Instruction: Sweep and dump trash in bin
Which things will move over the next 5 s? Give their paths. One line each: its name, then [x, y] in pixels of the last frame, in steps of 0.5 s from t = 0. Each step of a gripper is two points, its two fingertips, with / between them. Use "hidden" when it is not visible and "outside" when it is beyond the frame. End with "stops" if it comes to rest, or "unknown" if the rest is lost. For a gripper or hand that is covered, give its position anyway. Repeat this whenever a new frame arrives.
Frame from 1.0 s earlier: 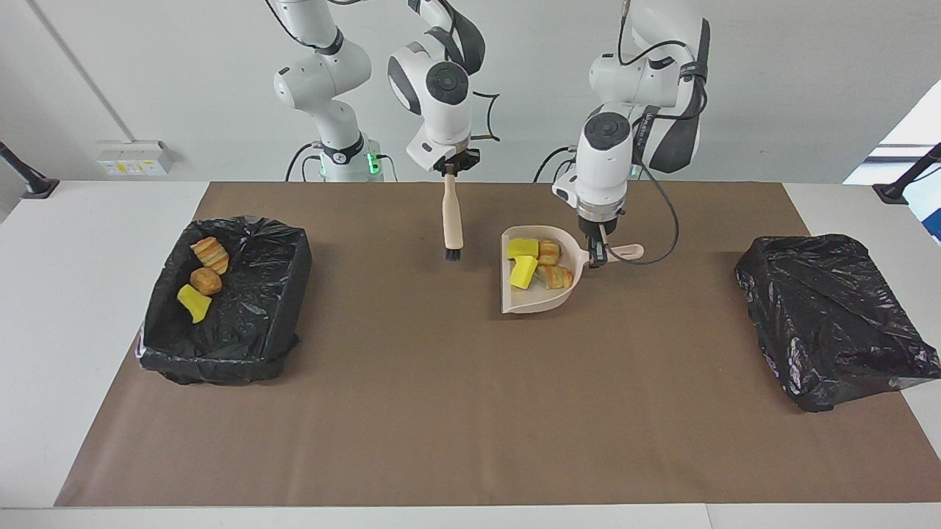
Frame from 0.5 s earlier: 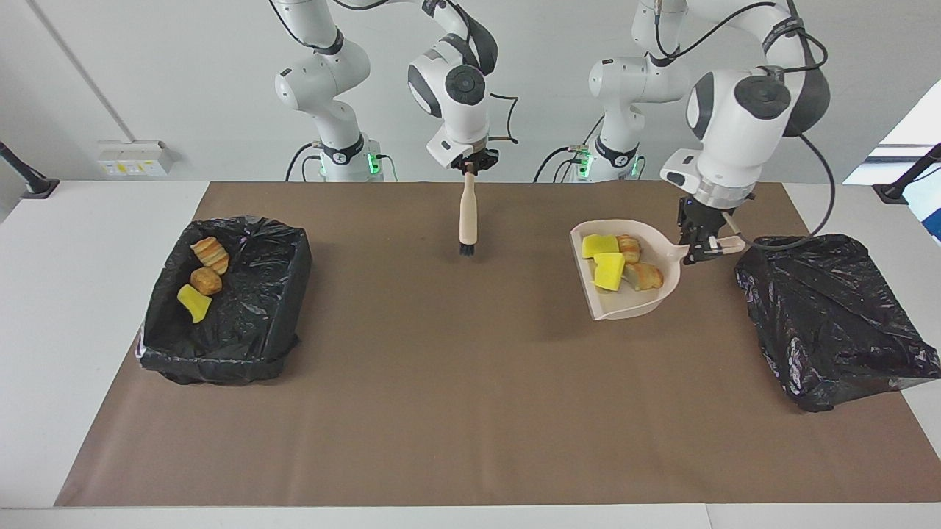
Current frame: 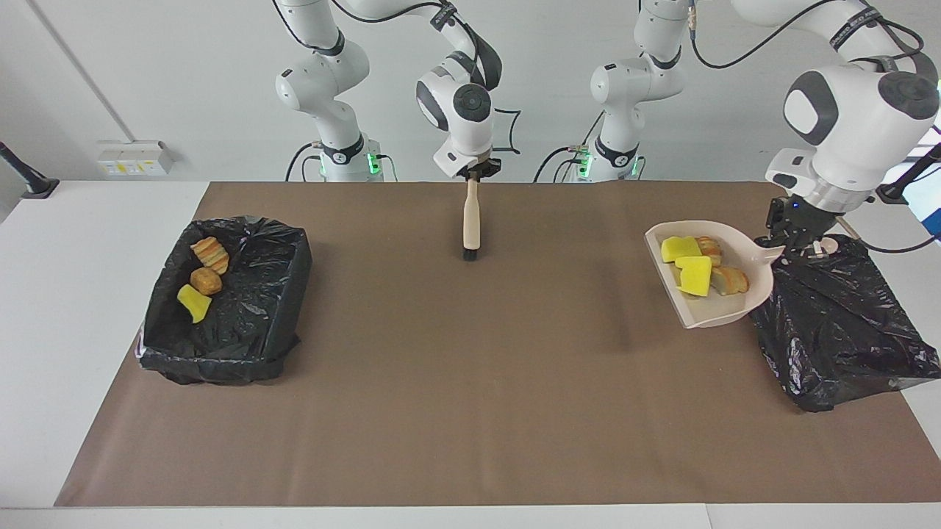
pale pink dustpan: [719, 270] [811, 272] [869, 278] [896, 285] [906, 280] [914, 262] [878, 284] [775, 326] [653, 359] [563, 360] [508, 362]
yellow sponge: [679, 248] [771, 250] [827, 256] [850, 264] [843, 267] [831, 272] [831, 272] hidden [831, 272] stops
yellow and green sponge: [694, 275] [790, 275] [847, 281] [866, 289] [848, 295] [805, 305] [807, 306] hidden [807, 306] stops
small striped bread roll: [707, 248] [797, 249] [856, 255] [883, 262] [859, 266] [791, 274] [785, 279] hidden [782, 281] stops
golden croissant: [729, 279] [826, 278] [886, 283] [910, 290] [888, 298] [841, 317] [842, 319] hidden [842, 319] stops
left gripper: [466, 179]/[479, 179] [466, 181]/[479, 181] [466, 185]/[479, 185] [462, 192]/[481, 192] [441, 206]/[481, 206] [387, 239]/[432, 243] [315, 235]/[366, 242] [262, 209]/[317, 216] [227, 199]/[282, 206] [209, 184]/[266, 190] [200, 176]/[258, 181]
right gripper: [788, 257]/[803, 242] [885, 261]/[888, 243] [926, 263]/[923, 244] outside outside outside outside [854, 304]/[843, 290] [714, 325]/[700, 313] [596, 315]/[579, 308] [523, 313]/[505, 310]

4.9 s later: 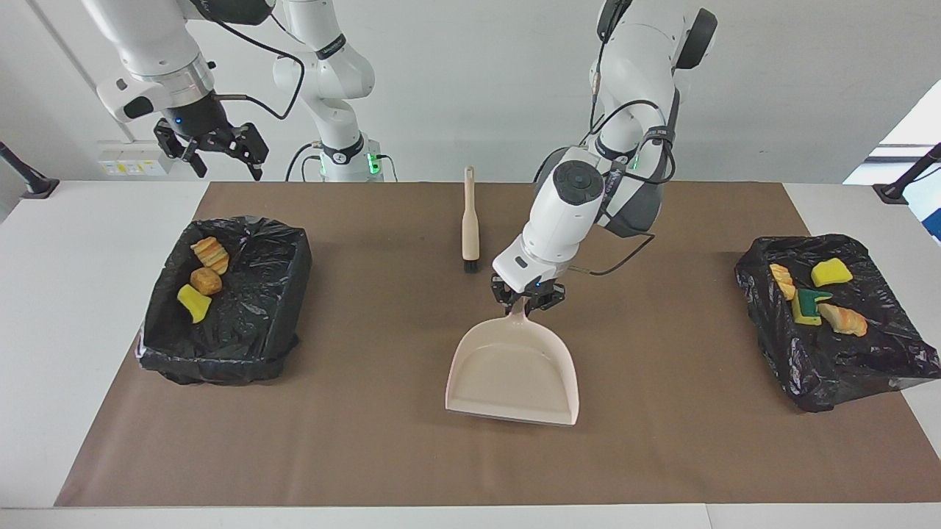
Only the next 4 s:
pale pink dustpan: [513, 361] [492, 365] [479, 367] stops
right gripper: [528, 312]/[510, 309] [507, 319]/[487, 315] [502, 321]/[470, 316] [532, 312]/[484, 306] [615, 283]/[561, 275] [725, 228]/[665, 218] [767, 182]/[705, 171] [770, 176]/[709, 167] [770, 173]/[709, 165]

